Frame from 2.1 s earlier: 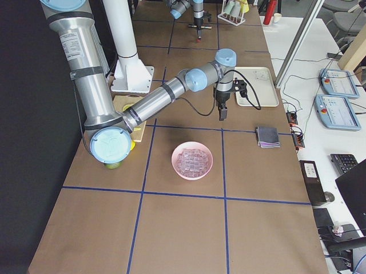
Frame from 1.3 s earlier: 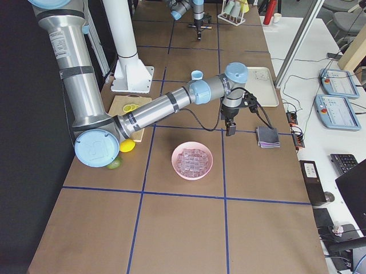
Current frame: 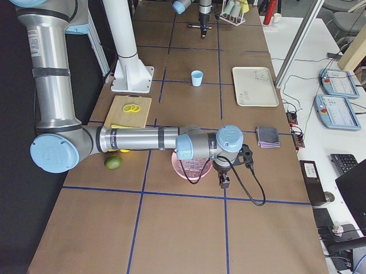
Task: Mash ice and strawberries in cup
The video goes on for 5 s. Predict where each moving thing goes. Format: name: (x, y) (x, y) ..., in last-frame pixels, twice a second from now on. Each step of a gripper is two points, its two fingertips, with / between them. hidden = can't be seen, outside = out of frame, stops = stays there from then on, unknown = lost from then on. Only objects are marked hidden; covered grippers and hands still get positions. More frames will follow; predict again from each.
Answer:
red strawberry: (203, 38) (203, 47) (202, 57) (202, 67) hidden hidden hidden hidden hidden hidden hidden
robot's left gripper: (201, 38)/(201, 40) (201, 49)/(202, 51) (202, 60)/(204, 62) (200, 67)/(201, 69) (197, 69)/(198, 72) (197, 68)/(199, 73) (198, 66)/(200, 71) (203, 55)/(205, 60) (210, 32)/(211, 37) (210, 16)/(209, 22) (206, 16)/(205, 21)
robot's right gripper: (216, 164)/(221, 183) (212, 175)/(216, 195) (206, 178)/(209, 199) (206, 177)/(208, 198) (206, 177)/(209, 197) (206, 176)/(209, 197) (207, 176)/(210, 197) (206, 176)/(209, 197) (205, 177)/(208, 198) (205, 174)/(208, 195) (206, 173)/(208, 194)

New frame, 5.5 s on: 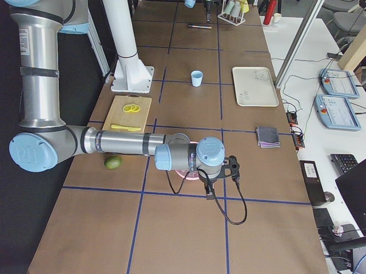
metal muddler with black tip: (200, 26) (200, 26) (200, 26) (200, 26) (200, 26) (202, 24) (207, 28) (212, 32) (213, 32) (212, 31) (210, 32)
robot's left gripper: (206, 20)/(206, 25) (207, 23)/(207, 28) (206, 25)/(207, 30) (205, 26)/(206, 30) (206, 28)/(206, 30) (208, 26)/(208, 28) (218, 23)/(218, 24) (221, 29)/(220, 31) (223, 26)/(221, 27) (219, 23)/(217, 23) (213, 22)/(210, 23)

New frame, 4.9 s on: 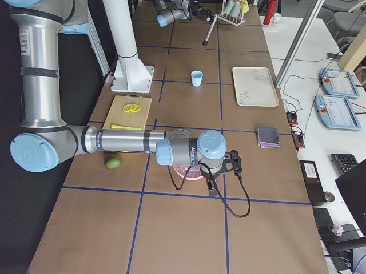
metal muddler with black tip: (210, 30) (207, 40) (203, 50) (201, 57) (202, 60) (202, 63) (202, 65) (202, 66) (203, 63) (205, 56) (213, 49)
robot's left gripper: (215, 21)/(213, 22) (205, 29)/(203, 31) (205, 39)/(202, 40) (206, 49)/(203, 50) (206, 51)/(203, 52) (206, 54)/(204, 55) (206, 56)/(204, 57) (206, 57)/(204, 58) (207, 56)/(204, 57) (209, 47)/(206, 48) (219, 38)/(216, 39)

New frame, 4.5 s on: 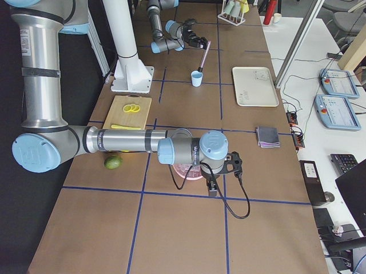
metal muddler with black tip: (205, 56) (212, 49) (221, 41) (219, 35) (217, 28) (213, 23) (204, 22) (202, 21) (199, 20) stops
robot's left gripper: (209, 48)/(206, 49) (218, 38)/(215, 39) (229, 34)/(227, 33) (234, 32)/(234, 31) (229, 28)/(229, 28) (220, 23)/(221, 23) (210, 22)/(210, 24) (205, 21)/(204, 22) stops

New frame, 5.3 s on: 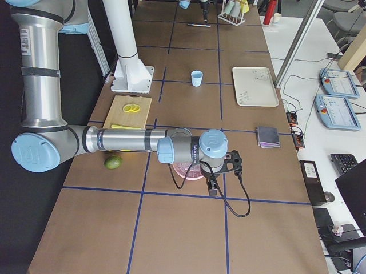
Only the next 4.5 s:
robot's left gripper: (205, 20)/(204, 24) (204, 19)/(203, 25) (204, 11)/(202, 16) outside/(205, 3) outside stops

